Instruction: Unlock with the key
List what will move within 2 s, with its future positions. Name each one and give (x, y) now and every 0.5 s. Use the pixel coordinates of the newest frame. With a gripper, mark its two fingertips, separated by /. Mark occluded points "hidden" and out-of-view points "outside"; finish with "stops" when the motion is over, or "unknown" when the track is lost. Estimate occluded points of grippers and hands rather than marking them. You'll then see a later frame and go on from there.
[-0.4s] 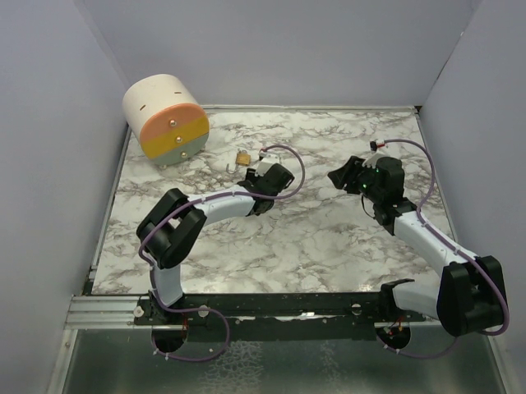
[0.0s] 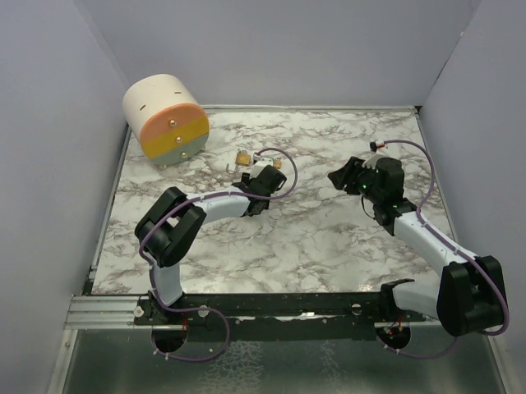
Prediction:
robot's left gripper: (245, 197)/(258, 199) (247, 197)/(259, 199) (240, 196)/(266, 199) (230, 180)/(260, 180) (201, 209)/(229, 205)
robot's right gripper: (330, 174)/(341, 176) (330, 174)/(340, 176) (330, 174)/(340, 176) (331, 179)/(341, 181) (337, 189)/(347, 191)

